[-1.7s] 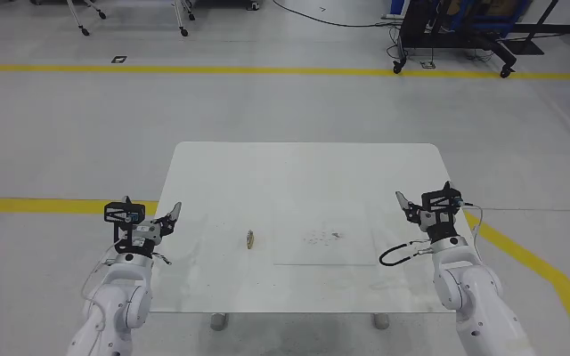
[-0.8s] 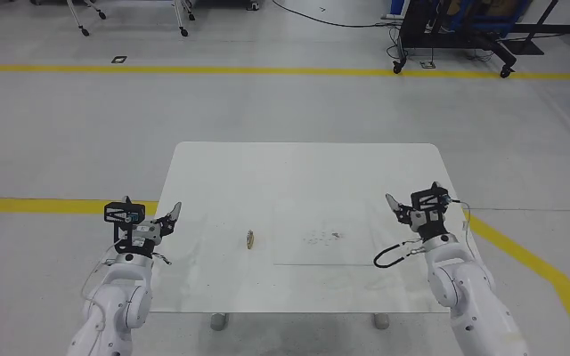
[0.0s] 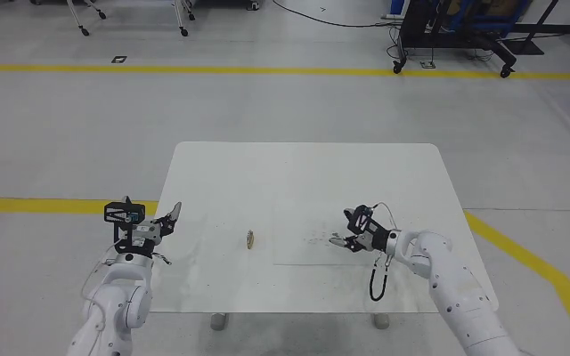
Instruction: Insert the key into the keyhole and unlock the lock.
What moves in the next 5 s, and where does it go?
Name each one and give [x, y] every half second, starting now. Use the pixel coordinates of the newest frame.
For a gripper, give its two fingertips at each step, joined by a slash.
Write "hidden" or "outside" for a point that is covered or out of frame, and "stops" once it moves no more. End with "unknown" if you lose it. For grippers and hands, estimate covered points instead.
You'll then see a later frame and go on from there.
small silver key: [336, 235] [336, 235] [335, 235] [332, 233] [330, 231] [330, 231] [330, 231] [330, 231] [331, 231] [341, 221] [339, 218]
robot's left gripper: [131, 198]/[188, 205] [131, 198]/[188, 205] [131, 198]/[188, 205] [131, 198]/[188, 205] [131, 198]/[188, 205] [168, 195]/[220, 212] [268, 198]/[304, 236] [281, 205]/[310, 244] [286, 212]/[308, 254] [288, 204]/[314, 245] [280, 181]/[315, 221]
robot's right gripper: [330, 245]/[346, 212] [334, 239]/[335, 233] [334, 236]/[334, 236] [331, 235]/[332, 234] [329, 232]/[330, 232] [329, 232]/[330, 232] [329, 232]/[330, 232] [328, 234]/[328, 233] [330, 232]/[331, 232] [341, 220]/[341, 219] [341, 219]/[341, 218]

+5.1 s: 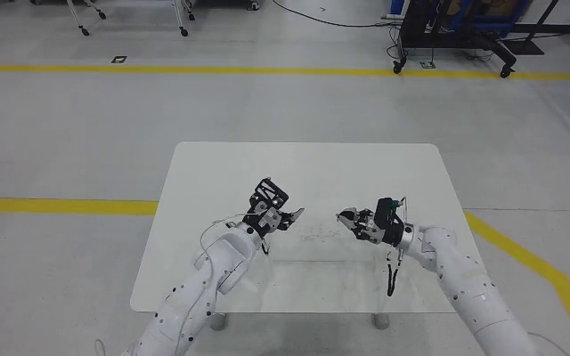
small silver key: [338, 217] [331, 203] [318, 195] [311, 195] [308, 195] [304, 194] [301, 195] [301, 196] [301, 197] [307, 220] [310, 231]
robot's left gripper: [268, 179]/[308, 214] [232, 174]/[273, 191] [272, 190]/[295, 207] [286, 191]/[293, 197] [295, 196]/[301, 201] [299, 198]/[303, 200] [303, 199]/[304, 200] [302, 198]/[302, 199] [302, 199]/[302, 199] [311, 227]/[311, 227] [313, 232]/[313, 233]
robot's right gripper: [337, 217]/[337, 216] [328, 195]/[329, 195] [315, 197]/[315, 197] [317, 186]/[317, 186] [309, 188]/[309, 188] [305, 188]/[304, 188] [302, 192]/[302, 192] [303, 194]/[301, 194] [316, 198]/[302, 196] [311, 227]/[312, 204] [310, 233]/[310, 216]

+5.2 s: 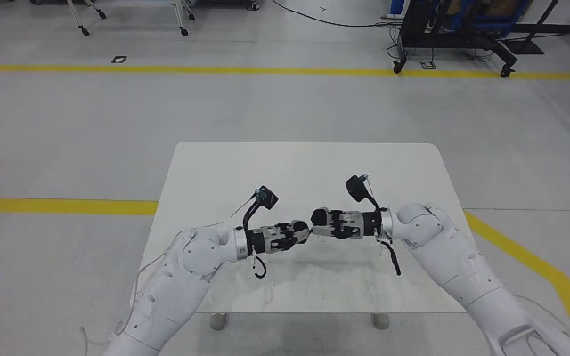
small silver key: [311, 231] [311, 231] [310, 231] [313, 225] [331, 195] [338, 190] stops
robot's left gripper: [312, 233]/[313, 234] [312, 233]/[312, 234] [310, 230]/[310, 231] [299, 217]/[314, 234] [276, 188]/[291, 199] [240, 176]/[270, 189] [233, 204]/[263, 236] [250, 228]/[264, 244] [248, 230]/[261, 245] [256, 237]/[257, 237] [254, 224]/[254, 225]
robot's right gripper: [312, 232]/[312, 219] [313, 229]/[313, 228] [311, 231]/[311, 231] [313, 226]/[313, 226] [343, 191]/[343, 191] stops

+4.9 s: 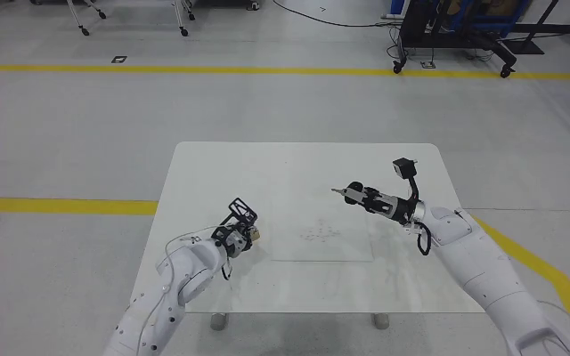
small silver key: [338, 190] [335, 184] [333, 178] [326, 171] [308, 172] [304, 177] [304, 178] [310, 191] stops
brass padlock: [253, 233] [270, 219] [286, 204] [281, 197] [281, 189] [287, 184] [289, 183] [289, 180] [291, 182] stops
robot's left gripper: [255, 228]/[255, 228] [254, 220]/[254, 220] [292, 189]/[292, 189] [284, 192]/[284, 192] [289, 182]/[289, 181] [294, 175]/[294, 175] [295, 175]/[295, 175] [293, 171]/[293, 171] [295, 175]/[295, 175] stops
robot's right gripper: [344, 191]/[344, 191] [343, 190]/[343, 190] [338, 178]/[338, 178] [335, 174]/[335, 174] [312, 174]/[312, 174] [309, 180]/[309, 180] [310, 179]/[310, 179] [317, 192]/[317, 192] [310, 195]/[310, 195] stops

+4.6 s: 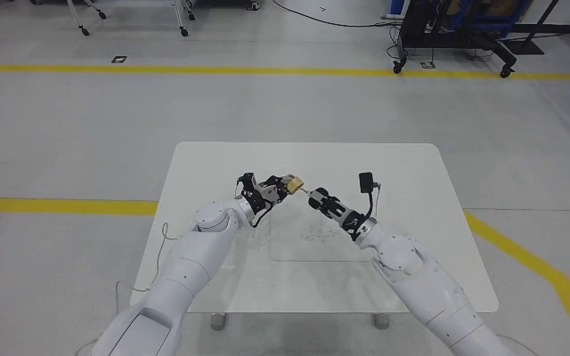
small silver key: [305, 191] [306, 193] [307, 194] [305, 195] [304, 194] [304, 194] [305, 195] [305, 196] [306, 197] [307, 197] [306, 208]
brass padlock: [293, 183] [294, 184] [295, 186] [297, 187] [297, 186] [297, 186] [299, 187] [299, 188] [300, 189] [301, 189] [303, 197]
robot's left gripper: [296, 176]/[296, 176] [297, 177]/[297, 177] [299, 179]/[299, 179] [301, 180]/[301, 180] [300, 180]/[300, 179] [300, 178]/[300, 178] [302, 179]/[302, 178] [302, 179]/[302, 179] [304, 181]/[304, 181] stops
robot's right gripper: [310, 192]/[311, 192] [310, 192]/[310, 192] [310, 194]/[310, 194] [308, 194]/[308, 194] [307, 187]/[312, 195] [313, 186]/[304, 212] [307, 193]/[302, 205] [308, 192]/[305, 200] [306, 194]/[306, 194] [308, 194]/[307, 194] [330, 182]/[321, 203]

